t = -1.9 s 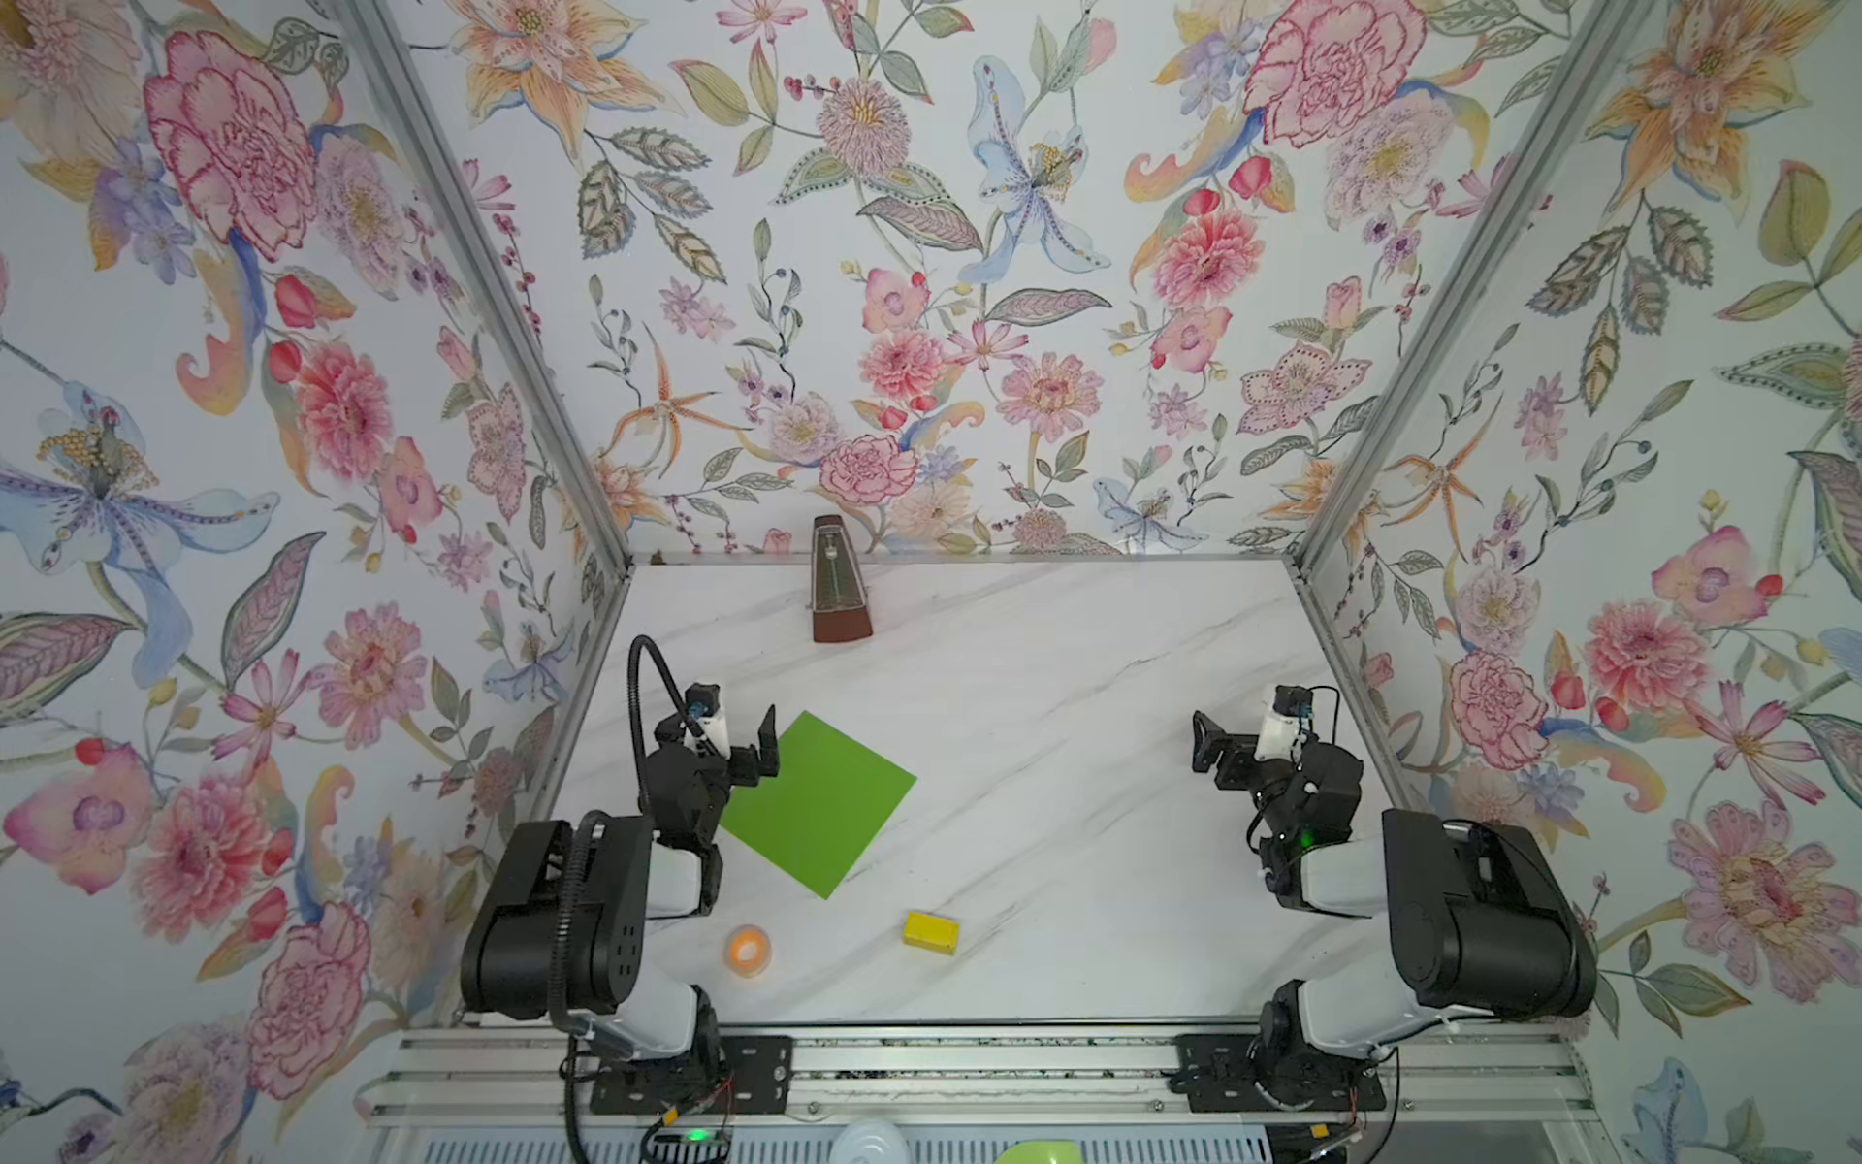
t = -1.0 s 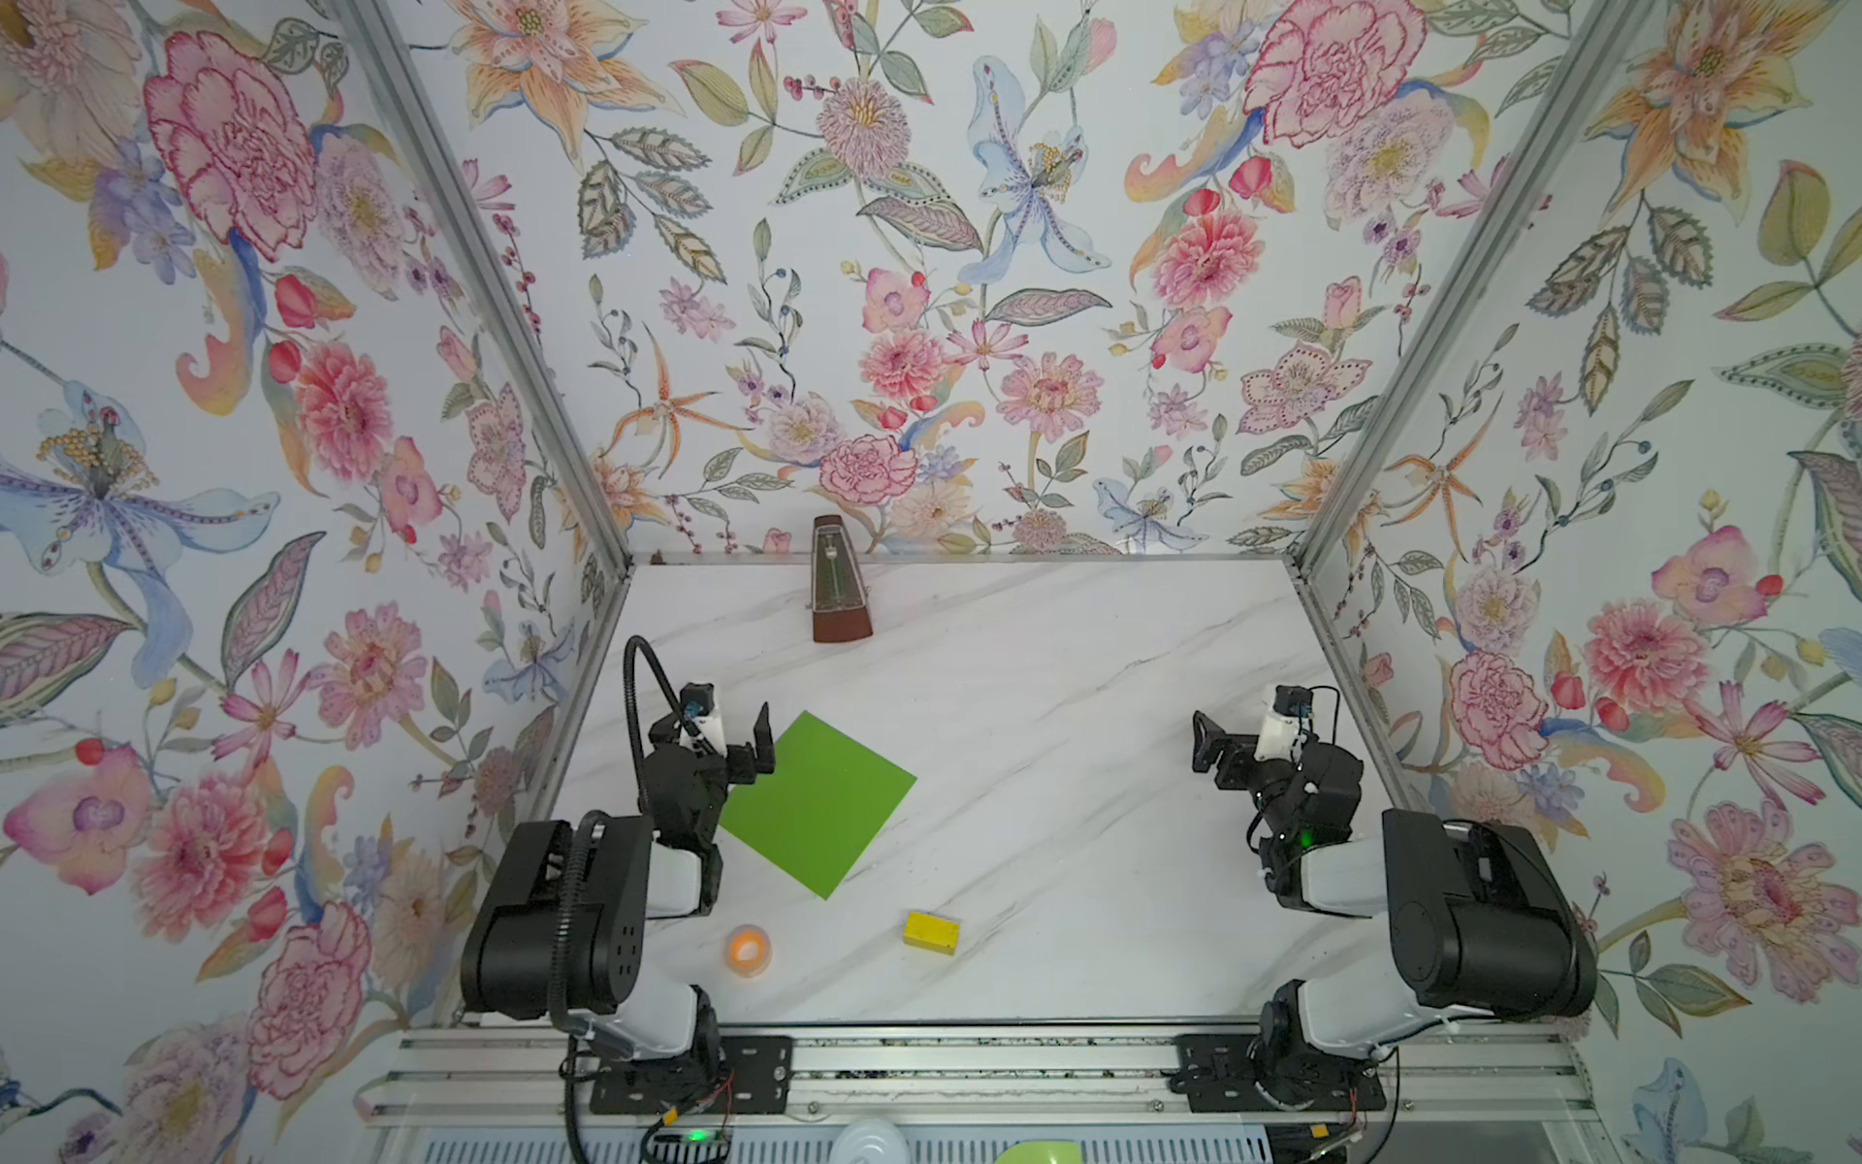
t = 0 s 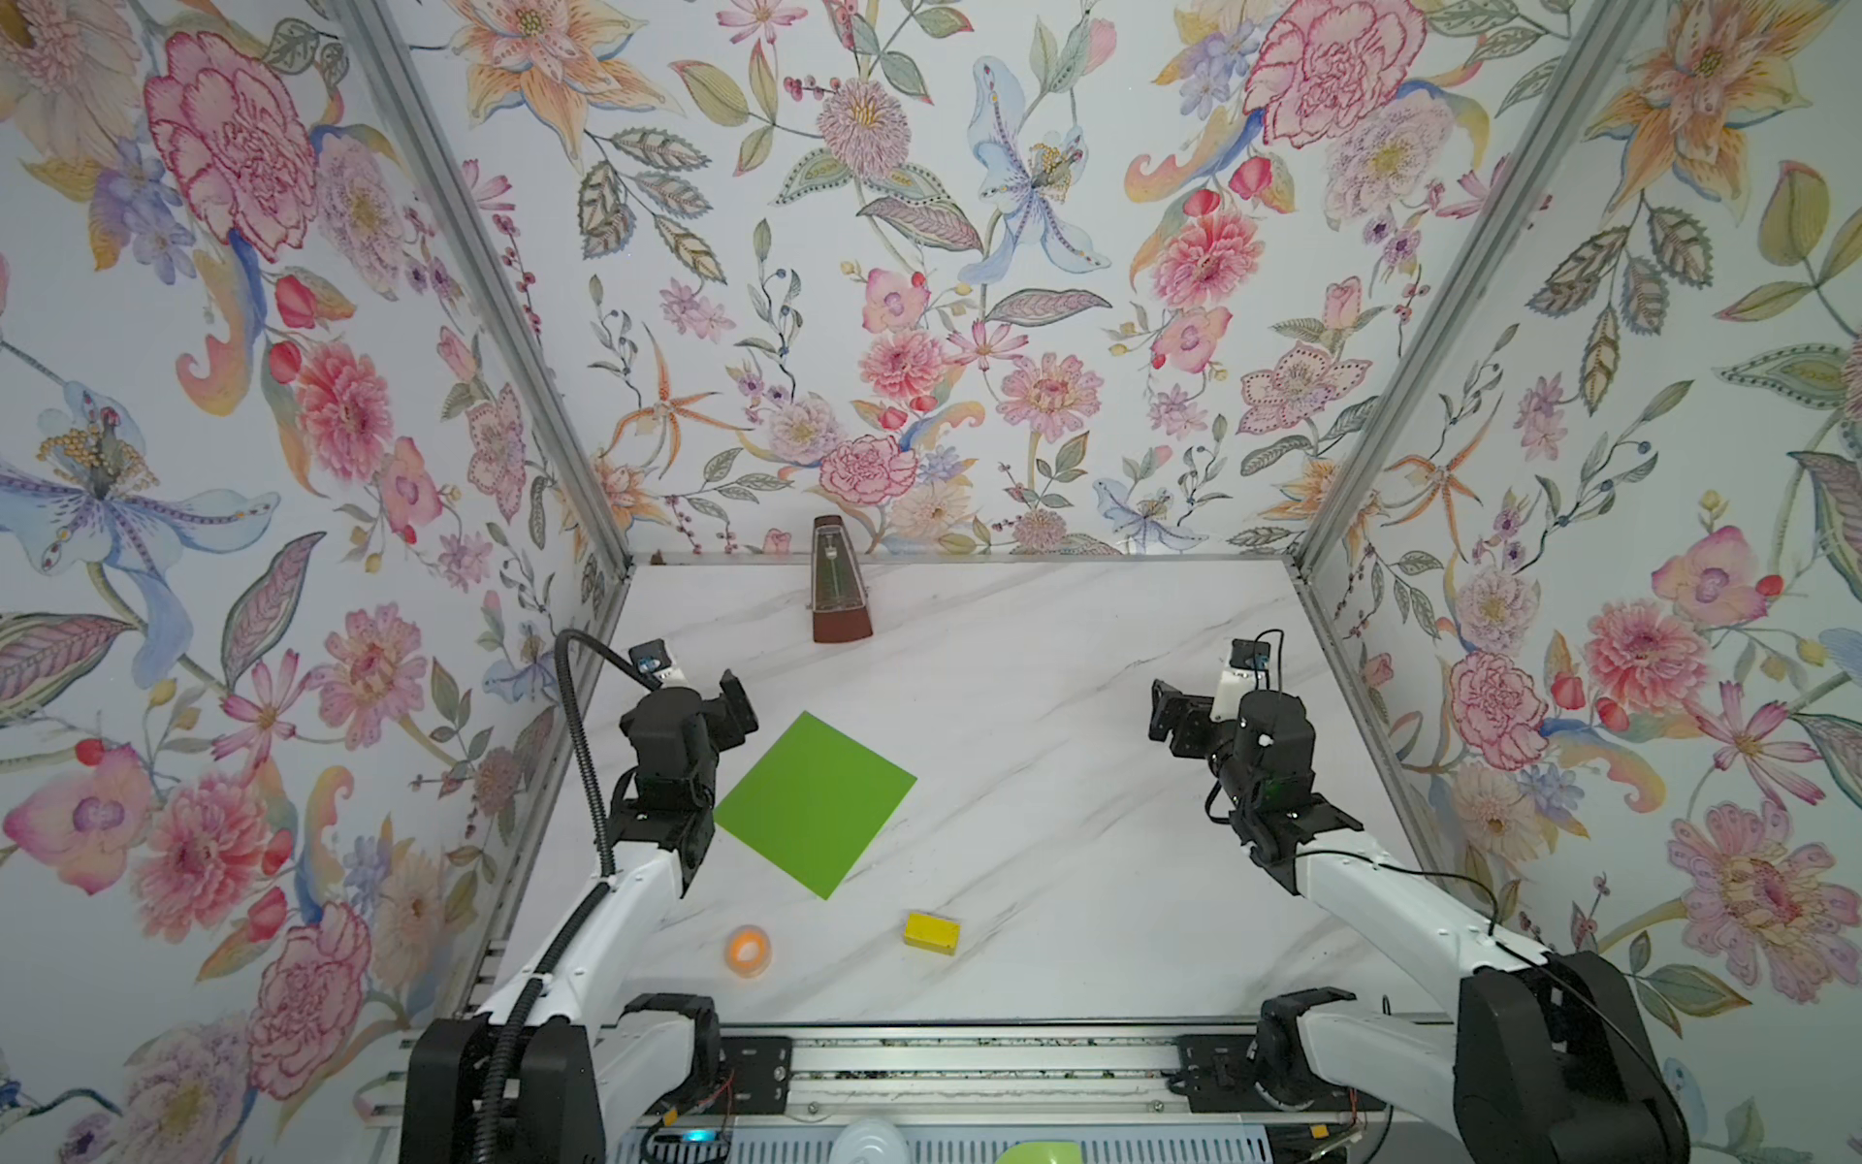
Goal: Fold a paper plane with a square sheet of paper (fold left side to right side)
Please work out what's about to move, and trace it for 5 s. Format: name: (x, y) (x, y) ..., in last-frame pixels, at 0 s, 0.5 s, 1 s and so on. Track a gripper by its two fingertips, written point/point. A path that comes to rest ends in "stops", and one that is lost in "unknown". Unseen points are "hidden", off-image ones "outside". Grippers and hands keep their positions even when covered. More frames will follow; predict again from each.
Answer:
green square paper: (815, 800) (815, 800) (850, 791) (932, 788) (969, 794) (971, 794) (1007, 797) (1010, 800) (1010, 800) (1008, 799) (992, 792)
robot's left gripper: (663, 698)/(729, 676) (741, 777)/(797, 754) (800, 768)/(853, 755) (935, 748)/(984, 751) (942, 740)/(989, 741) (924, 751)/(962, 750) (933, 758)/(957, 757) (946, 787)/(946, 787) stops
robot's right gripper: (1159, 683)/(1226, 690) (1082, 728)/(1139, 736) (1057, 735)/(1111, 738) (1052, 735)/(1087, 748) (1018, 756)/(1031, 764) (1013, 781)/(1022, 786) (1050, 793)/(1058, 798) (1052, 798)/(1061, 805) (1060, 769)/(1079, 782) (1064, 779)/(1100, 803) (1012, 775)/(1041, 804)

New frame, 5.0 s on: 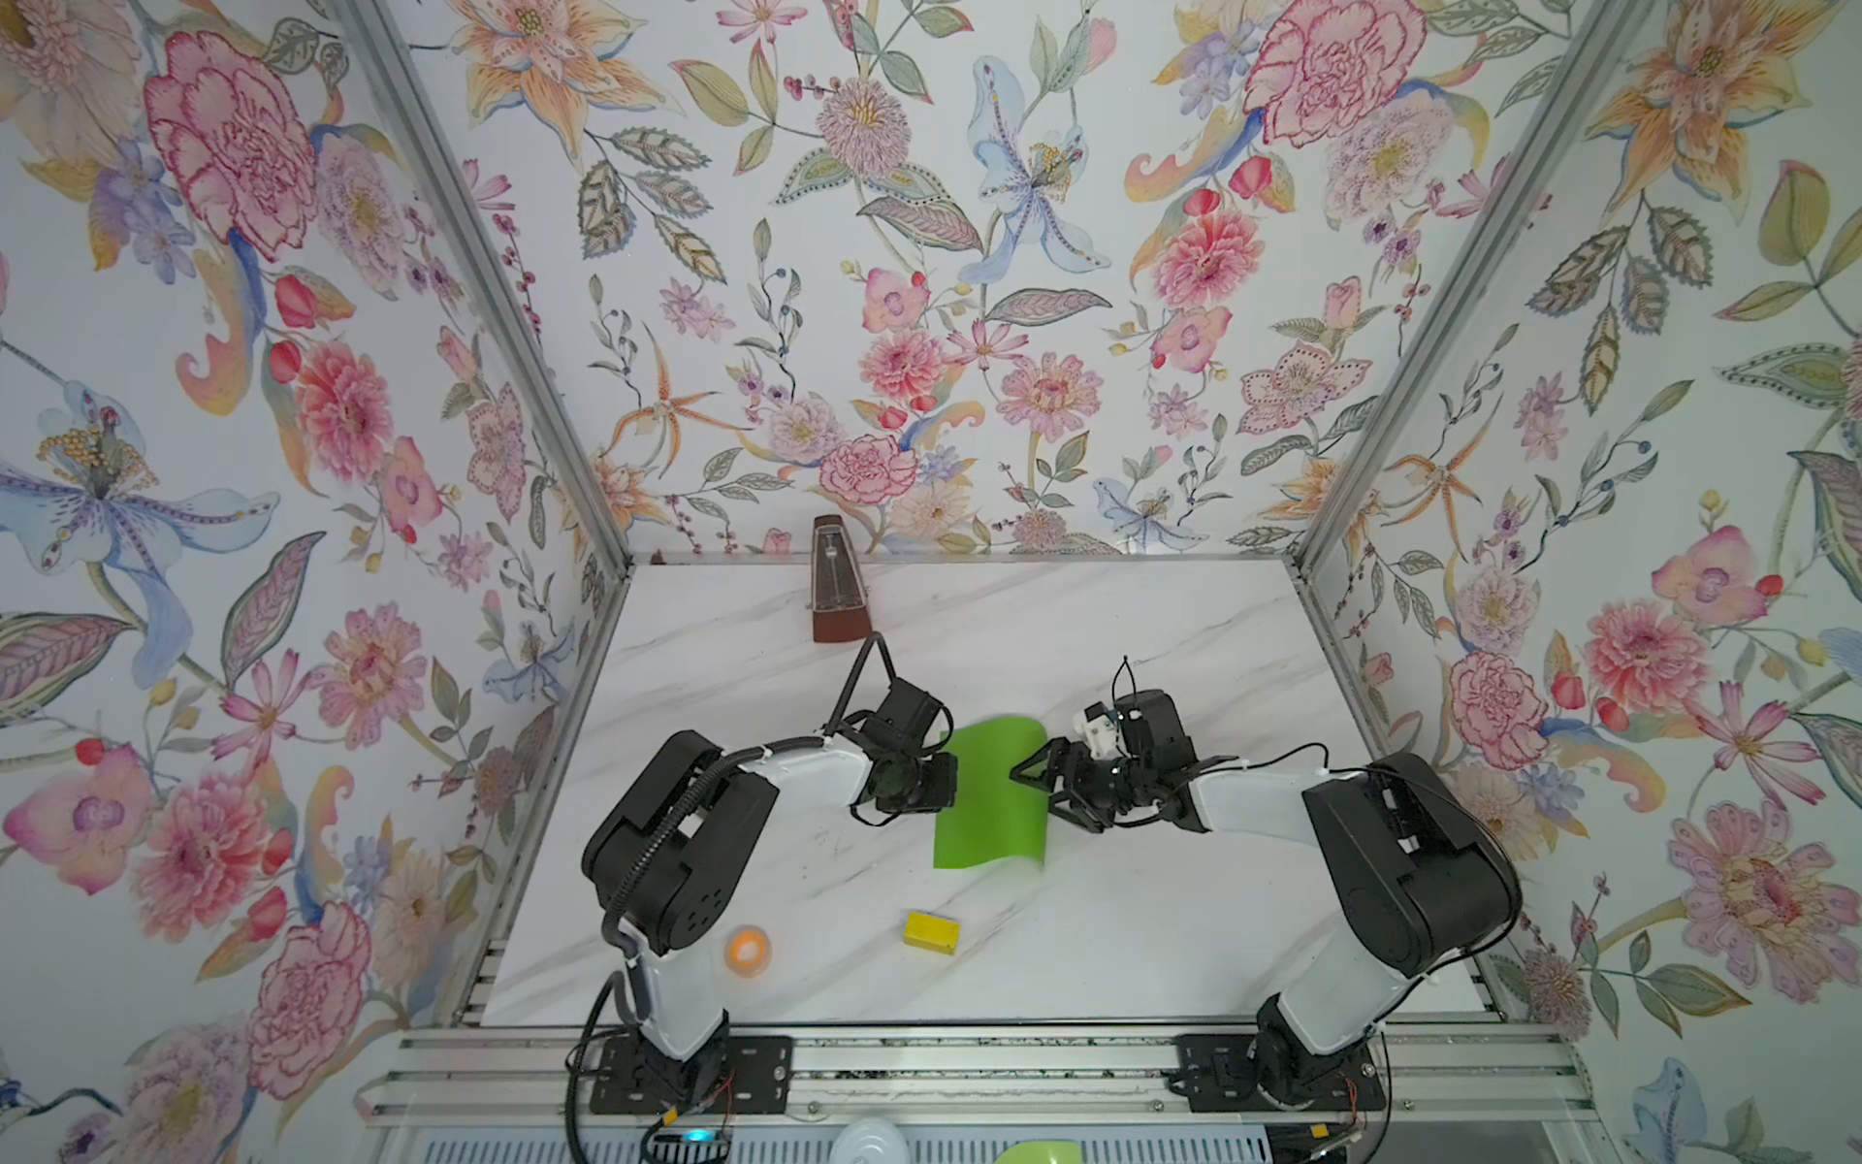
green square paper: (992, 792) (998, 792) (1018, 797) (1021, 803) (1027, 783) (1062, 705) (1073, 671) (1050, 708) (1047, 682) (1049, 672) (1048, 725)
robot's left gripper: (950, 798)/(950, 798) (957, 794)/(957, 794) (958, 793)/(958, 793) (959, 791)/(959, 791) (943, 773)/(954, 772) (925, 681)/(958, 690) (942, 644)/(975, 680) (944, 650)/(963, 684) (943, 664)/(950, 678) (949, 673)/(949, 673) (986, 710)/(986, 710)
robot's right gripper: (1012, 775)/(1041, 804) (1000, 794)/(1019, 830) (1044, 768)/(1058, 803) (1069, 797)/(1075, 807) (1076, 769)/(1076, 769) (1098, 699)/(1098, 699) (1135, 679)/(1135, 678) (1136, 676)/(1136, 676) (1128, 686)/(1128, 686) (1129, 682)/(1129, 681) (1117, 672)/(1164, 636)

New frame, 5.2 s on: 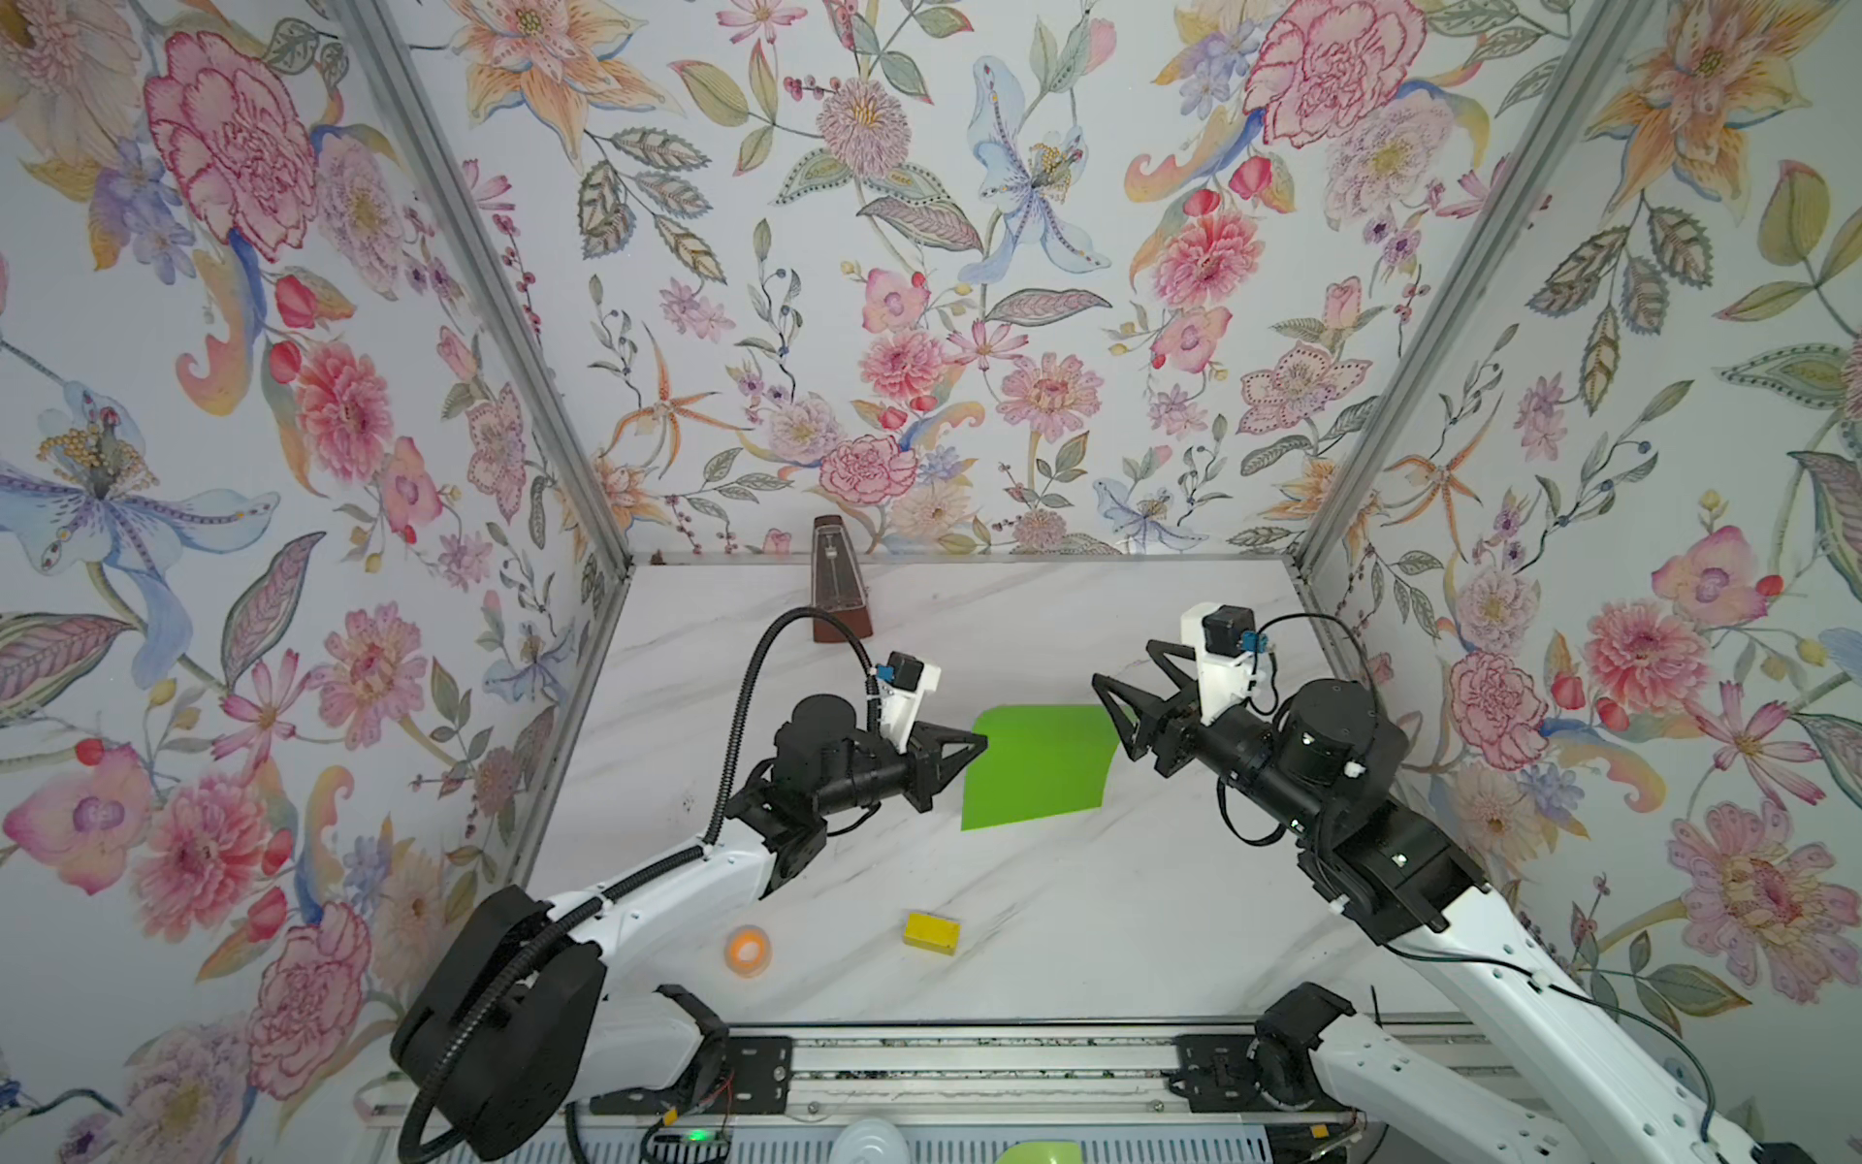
green square paper: (1042, 762) (992, 806) (951, 798) (945, 800) (943, 800) (946, 800) (964, 798) stops
robot's left gripper: (985, 741)/(985, 741) (937, 795)/(937, 795) (895, 789)/(895, 789) (889, 789)/(889, 789) (885, 789)/(891, 789) (891, 788)/(910, 788) (939, 779)/(967, 780) (958, 771)/(987, 771) stops
robot's right gripper: (1096, 677)/(1145, 647) (1038, 717)/(1076, 716) (1025, 768)/(1039, 780) (1003, 783)/(1011, 791) stops

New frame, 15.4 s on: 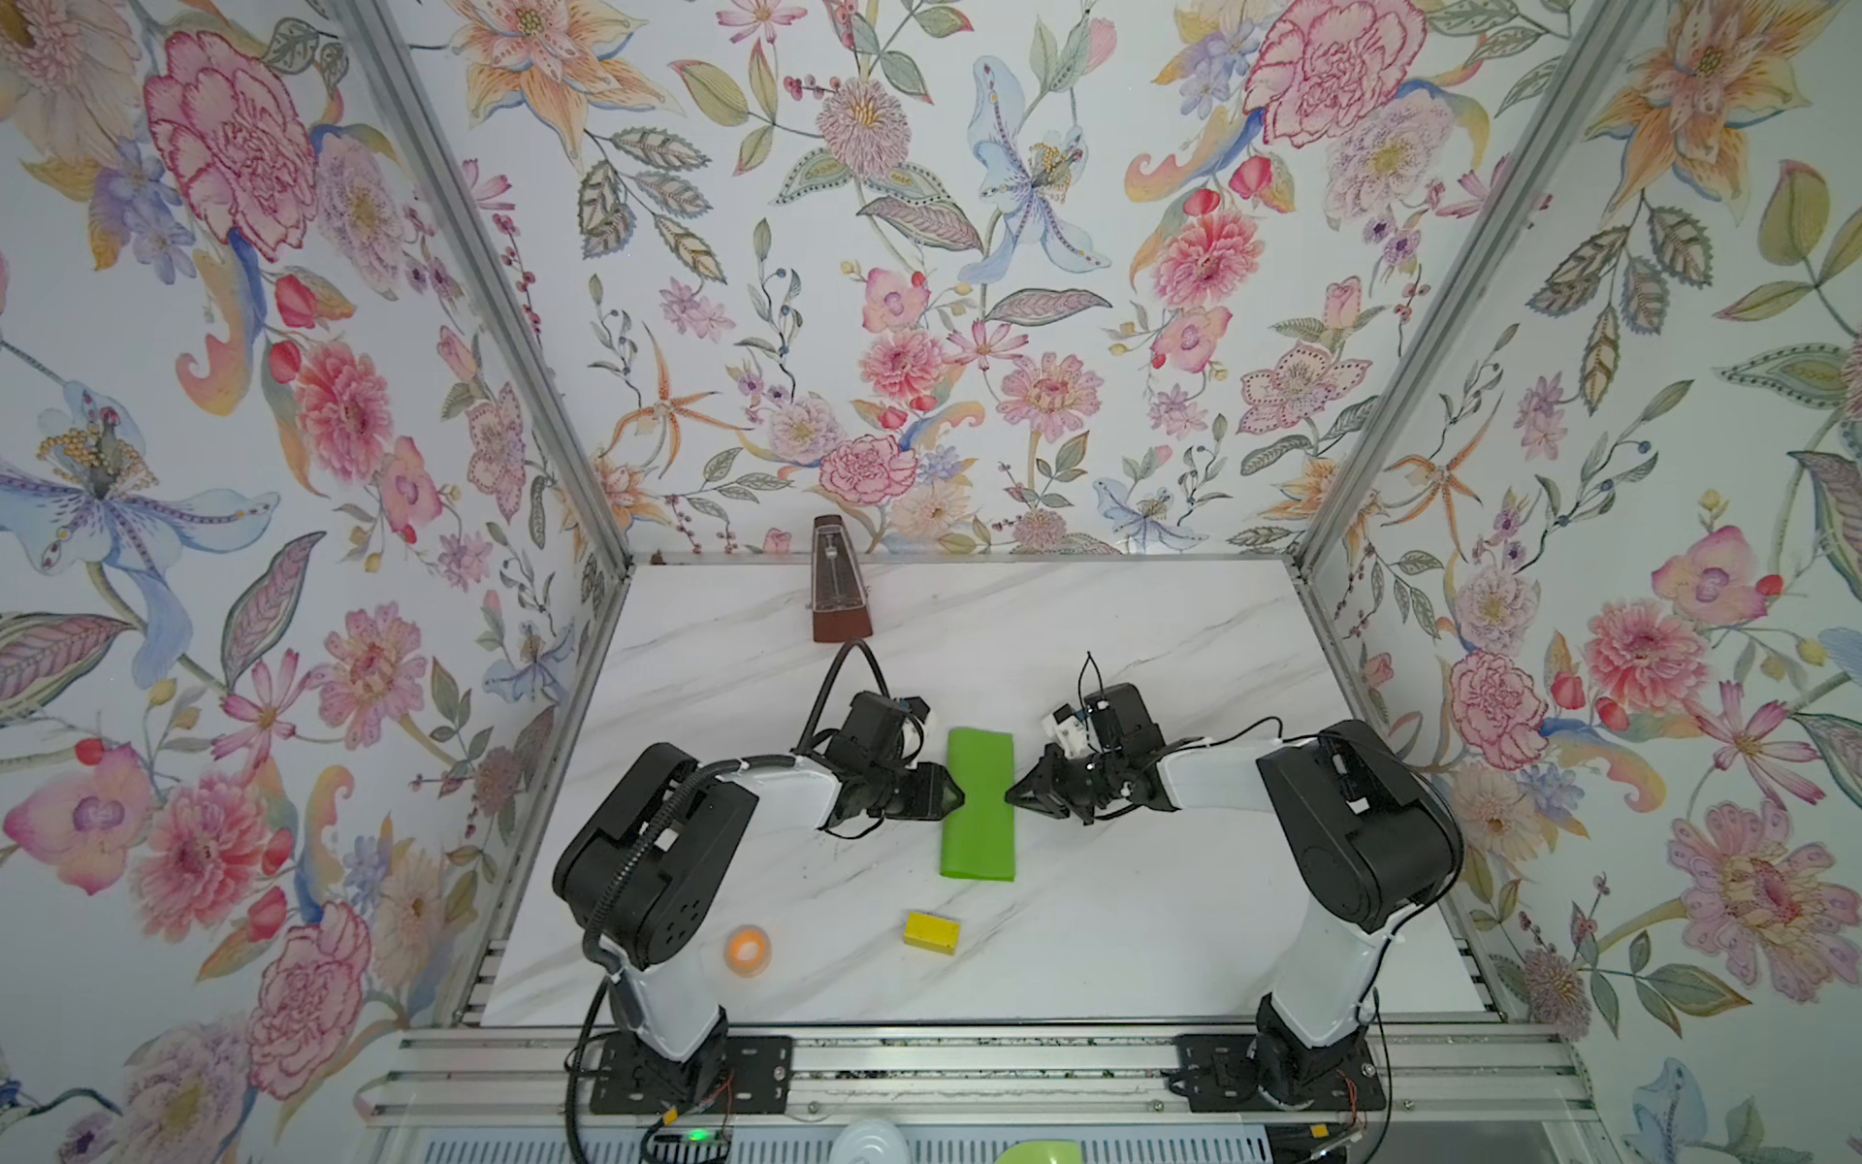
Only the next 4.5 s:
robot's left gripper: (942, 801)/(964, 801) (942, 801)/(964, 801) (942, 801)/(963, 801) (944, 767)/(964, 769) (966, 797)/(972, 797) (947, 800)/(950, 800) (944, 798)/(944, 798) (945, 796)/(945, 796) (926, 791)/(926, 791) (956, 777)/(956, 777)

